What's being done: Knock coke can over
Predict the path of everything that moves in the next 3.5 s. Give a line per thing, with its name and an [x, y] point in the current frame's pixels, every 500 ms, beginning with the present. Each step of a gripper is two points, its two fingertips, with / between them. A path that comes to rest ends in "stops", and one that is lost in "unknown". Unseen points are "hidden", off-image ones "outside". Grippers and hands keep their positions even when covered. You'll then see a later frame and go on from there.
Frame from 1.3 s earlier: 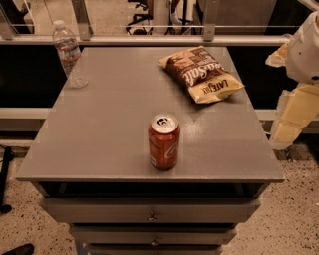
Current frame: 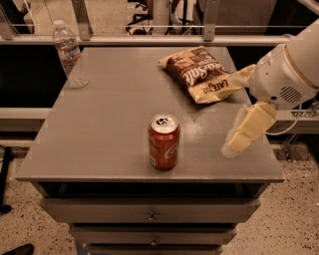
red coke can: [164, 142] [164, 142] [164, 142] [156, 136] [147, 126] [131, 113] [126, 108] [133, 105]
robot gripper: [228, 152]/[229, 80] [206, 154]/[211, 86] [184, 156]/[192, 92] [168, 151]/[180, 90] [154, 139]/[168, 82] [137, 116]/[154, 66] [134, 106]/[151, 58] [172, 106]/[188, 56]

